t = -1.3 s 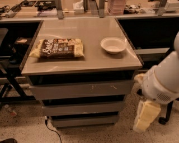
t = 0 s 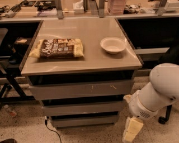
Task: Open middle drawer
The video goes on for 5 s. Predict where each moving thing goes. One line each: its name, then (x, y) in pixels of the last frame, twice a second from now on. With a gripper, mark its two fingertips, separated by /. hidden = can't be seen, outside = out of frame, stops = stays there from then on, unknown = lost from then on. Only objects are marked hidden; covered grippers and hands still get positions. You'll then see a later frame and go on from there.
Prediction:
robot gripper: (125, 97)/(126, 141) (119, 101)/(118, 140) (116, 102)/(114, 138) (113, 103)/(110, 136) (110, 104)/(105, 133) (108, 102)/(102, 129) (106, 101)/(99, 127) (104, 100)/(97, 125) (103, 99)/(96, 123) (103, 100)/(96, 125) (102, 101)/(96, 126)

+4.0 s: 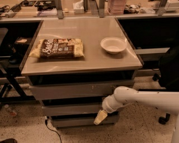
gray wooden drawer: (83, 107) (83, 107) (83, 107) (83, 107) (83, 108) (84, 108) (84, 111) (84, 113) stops
robot gripper: (103, 99)/(96, 123) (103, 100)/(96, 125) (102, 101)/(96, 126) (103, 101)/(96, 127) (103, 102)/(97, 128) (103, 103)/(99, 131) (105, 107)/(103, 136) (107, 111)/(107, 141) (105, 109)/(105, 138) (102, 107)/(101, 134) (102, 108)/(100, 135)

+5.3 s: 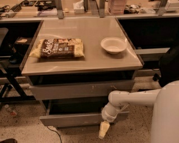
gray wooden drawer: (84, 114) (84, 115) (84, 117) (85, 119) (85, 121) (85, 122) stops
robot gripper: (102, 109)/(101, 137) (104, 112)/(103, 141) (108, 115)/(107, 142) (111, 119)/(111, 142) (115, 123)/(115, 142) (116, 127)/(117, 142) (121, 134)/(122, 142) (120, 127)/(121, 142) (117, 122)/(117, 142) (112, 122)/(112, 142) (111, 124)/(111, 142)

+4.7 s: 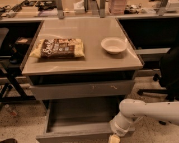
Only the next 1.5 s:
robot gripper: (111, 122)/(111, 142) (111, 125)/(111, 142) (112, 127)/(112, 142) (112, 129)/(112, 142)

